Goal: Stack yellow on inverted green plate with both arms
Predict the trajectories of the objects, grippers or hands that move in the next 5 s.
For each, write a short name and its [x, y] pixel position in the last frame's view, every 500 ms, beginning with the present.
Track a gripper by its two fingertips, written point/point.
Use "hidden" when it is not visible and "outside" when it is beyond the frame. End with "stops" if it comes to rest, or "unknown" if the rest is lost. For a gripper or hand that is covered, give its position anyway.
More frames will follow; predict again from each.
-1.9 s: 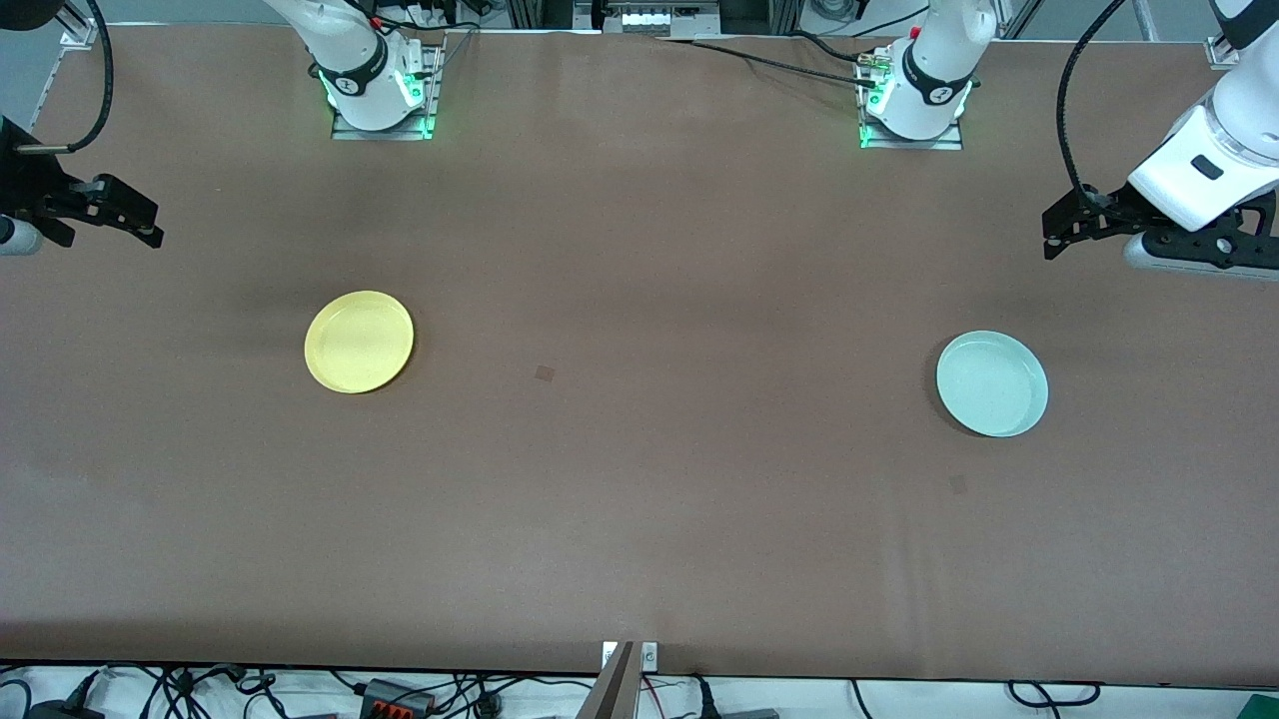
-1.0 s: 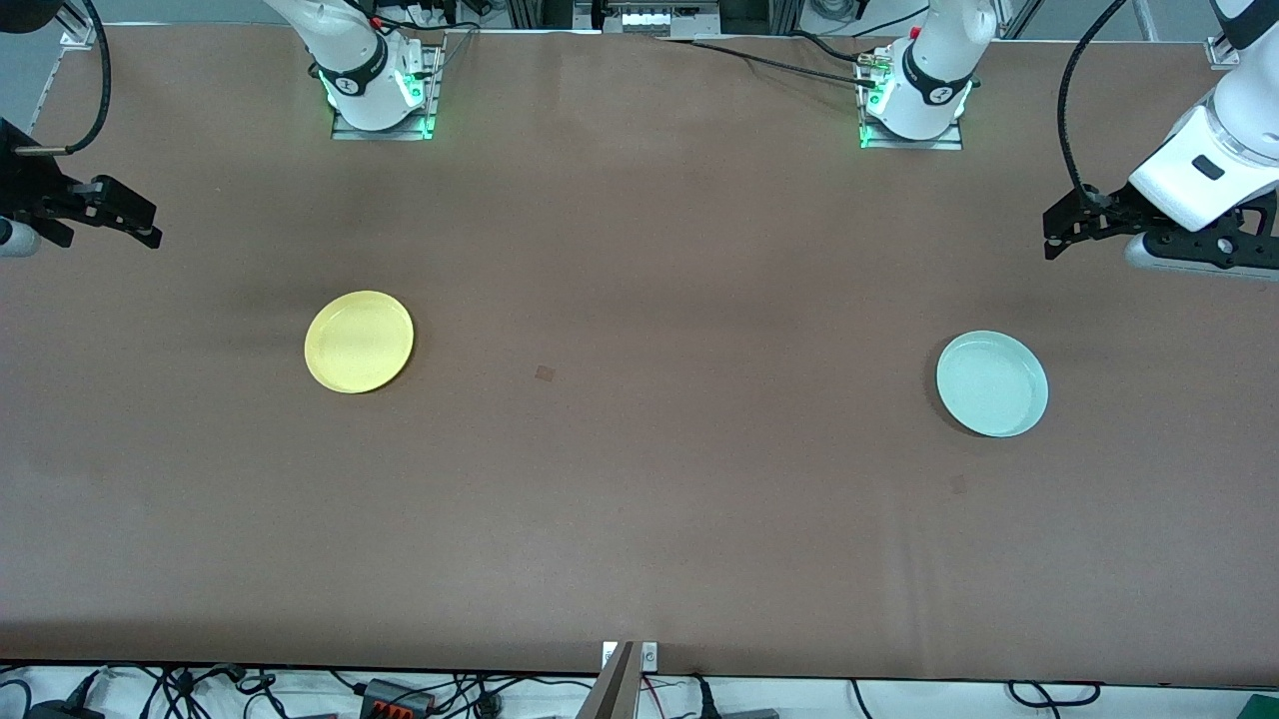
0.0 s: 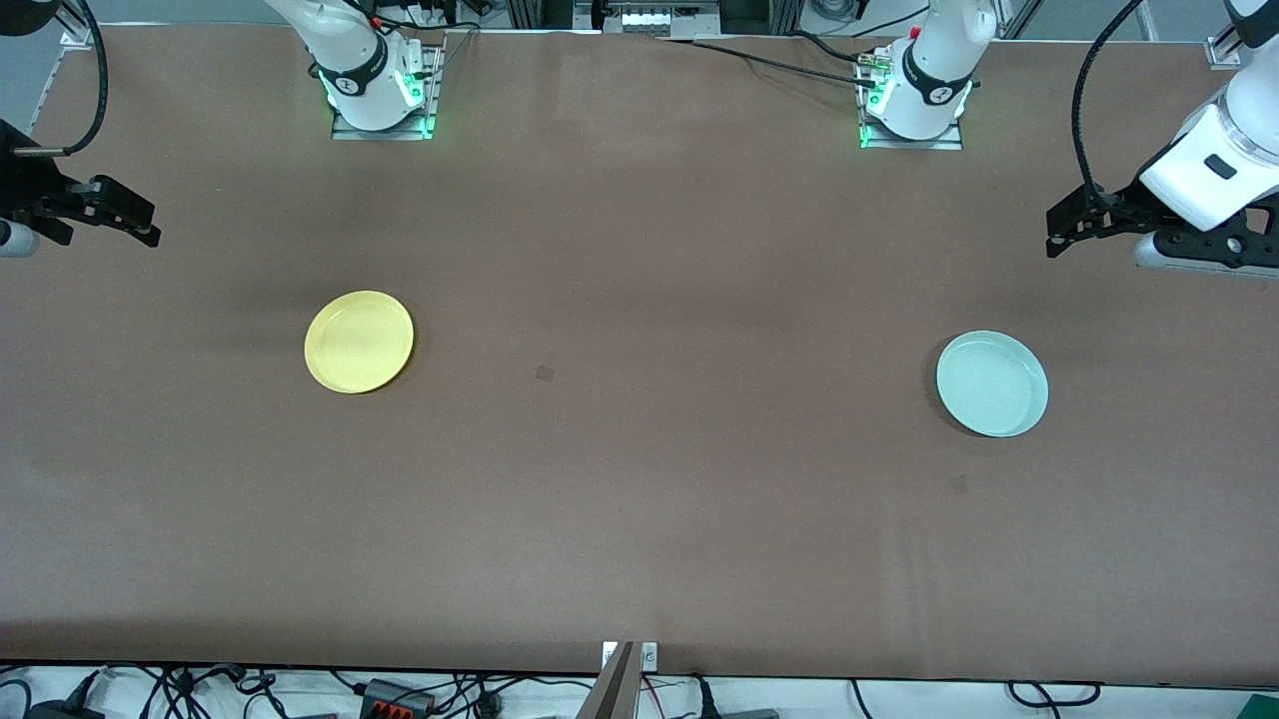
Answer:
robot's left gripper: [1051, 251]/[1133, 259] [1045, 262]/[1124, 270] [1069, 306]/[1145, 311] [1106, 344]/[1172, 348] [1080, 367]/[1134, 374] [1038, 370]/[1087, 377] [1021, 379]/[1051, 382] [1035, 383]/[1041, 383] [1047, 384]/[1049, 384] [1074, 379]/[1076, 380] [1064, 366]/[1067, 366]
robot's right gripper: [72, 238]/[152, 240] [72, 238]/[152, 240] [72, 239]/[153, 240] [79, 240]/[159, 241] [86, 244]/[165, 245] [90, 246]/[170, 245] [97, 249]/[176, 248] [103, 253]/[182, 252] [113, 280]/[187, 281] [169, 316]/[231, 318] [226, 336]/[279, 338]

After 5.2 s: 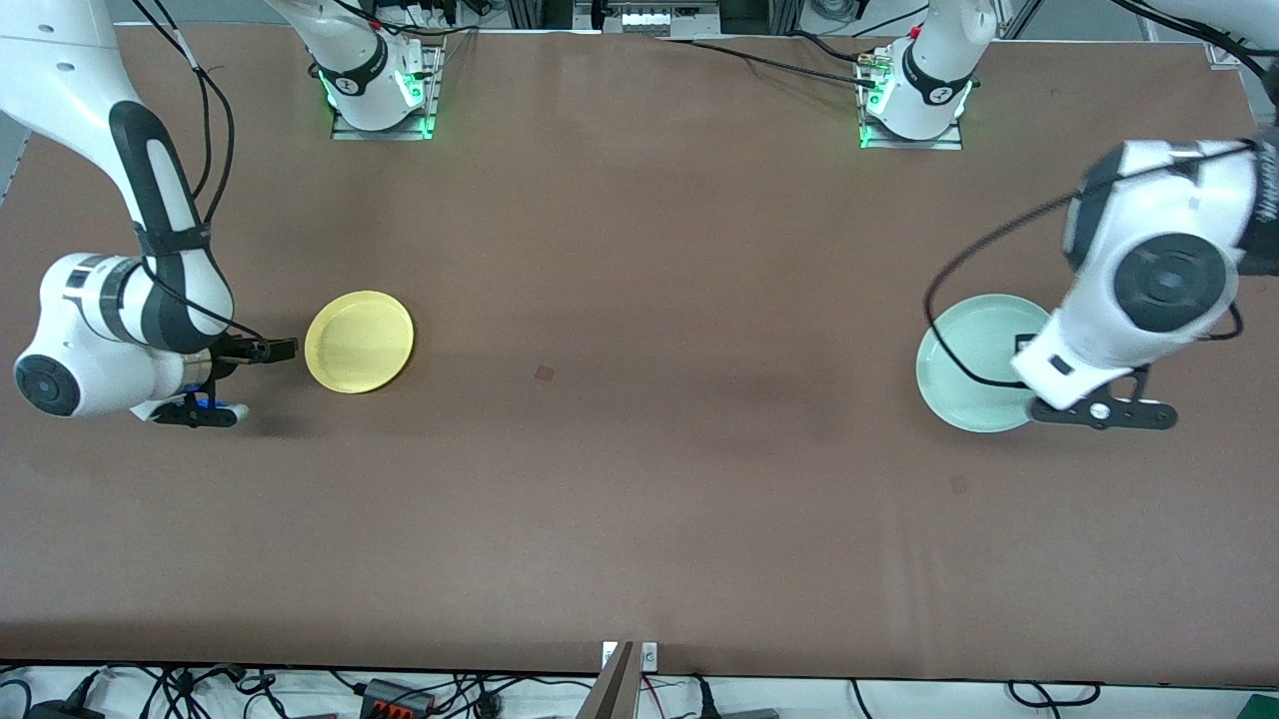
yellow plate: [360, 342] [360, 342] [360, 342] [356, 350] [351, 356] [346, 358] [341, 360] [338, 360] stops
pale green plate: [989, 364] [926, 357] [863, 350] [819, 347] [798, 349] [782, 353] [762, 356] [724, 357] [686, 359] [669, 364] [684, 370]
robot's left gripper: [1061, 358]/[1063, 358] [951, 318]/[953, 318] [880, 321]/[881, 320] [838, 316]/[839, 315] [807, 316]/[808, 315] [795, 321]/[801, 316] [741, 346]/[776, 325] [674, 331]/[721, 308] [639, 351]/[690, 335] [626, 363]/[677, 349] [639, 380]/[688, 362]
robot's right gripper: [240, 340]/[291, 343] [275, 338]/[317, 341] [299, 335]/[324, 337] [311, 336]/[312, 336] [263, 349]/[265, 350] [276, 348]/[278, 348] [281, 349]/[282, 349] [278, 349]/[279, 349] stops

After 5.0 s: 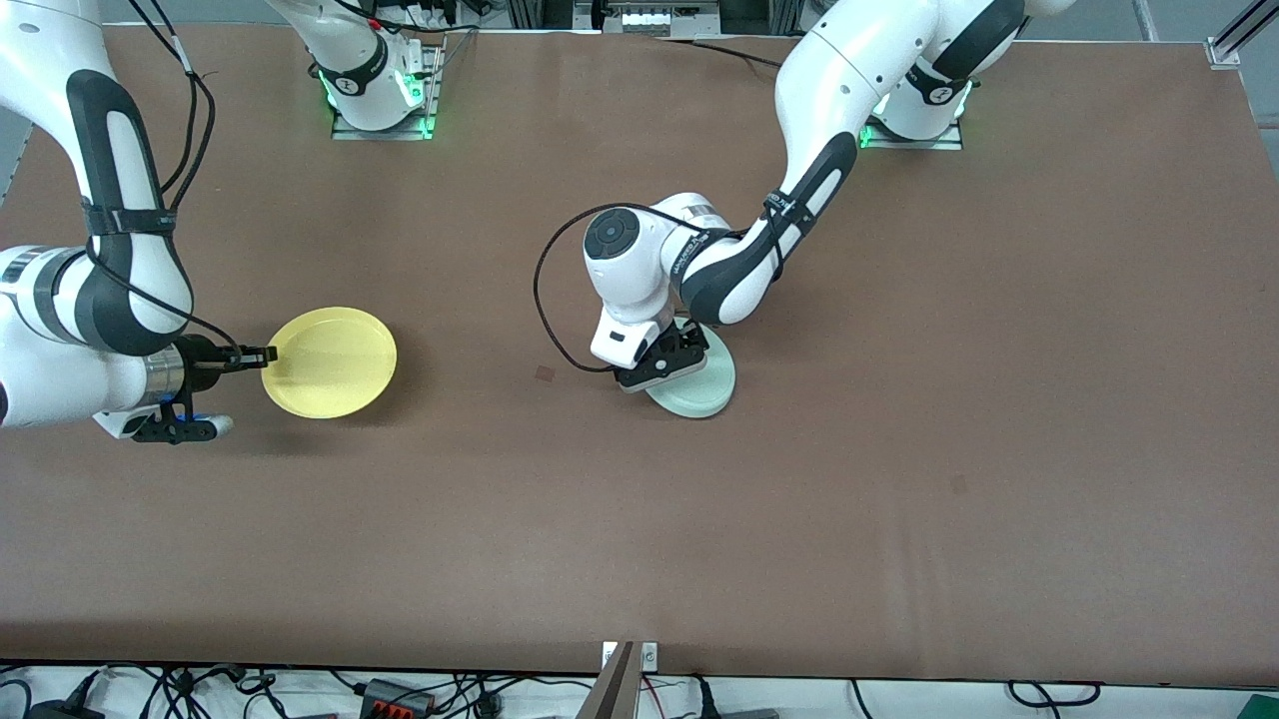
yellow plate: [330, 362] [330, 362] [331, 362] [331, 362] [345, 362] [367, 363] [389, 363] [489, 370] [628, 366] [707, 363] [725, 362]
pale green plate: [685, 369] [670, 379] [685, 374] [700, 368] [710, 365] [716, 365] [723, 365] [725, 365] [725, 365] hidden hidden
robot's left gripper: [640, 381]/[690, 363] [622, 390]/[671, 369] [618, 395]/[666, 377] [625, 383]/[675, 368] [669, 376]/[718, 359] [666, 379]/[719, 365] [731, 389]/[792, 380] [858, 367]/[930, 372] [993, 361]/[1071, 373] [1026, 285]/[1105, 295] [1036, 273]/[1116, 283]
robot's right gripper: [270, 352]/[271, 352] [270, 352]/[272, 352] [271, 352]/[272, 352] [271, 352]/[272, 352] [272, 352]/[274, 352] [272, 353]/[274, 353] [299, 356]/[301, 356] [428, 353]/[429, 353] [579, 347]/[580, 347] [670, 335]/[671, 335] [686, 340]/[687, 341]

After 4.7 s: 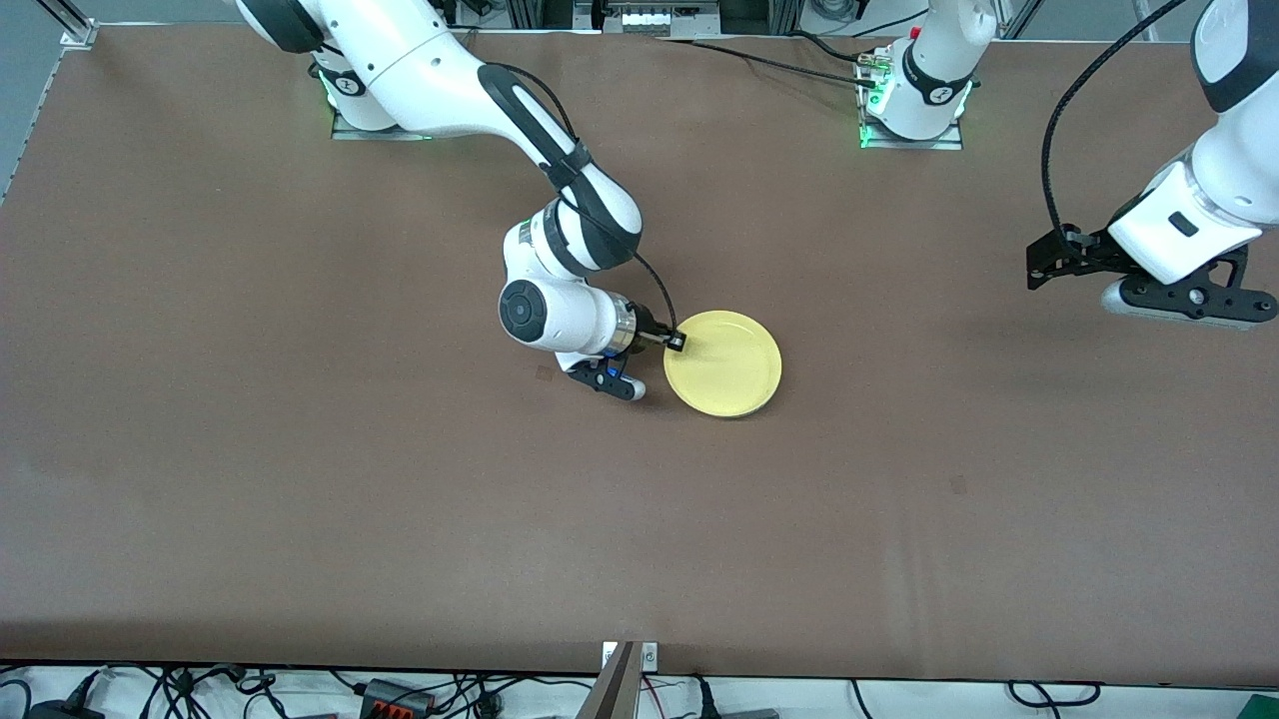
robot's right gripper: [674, 337]/[675, 337] [691, 340]/[692, 340] [689, 333]/[691, 333] [681, 330]/[688, 333] [601, 338]/[648, 353] [386, 359]/[448, 376] [235, 366]/[298, 386] [156, 346]/[226, 365] [59, 313]/[139, 322] [40, 290]/[122, 297] [65, 256]/[144, 262]

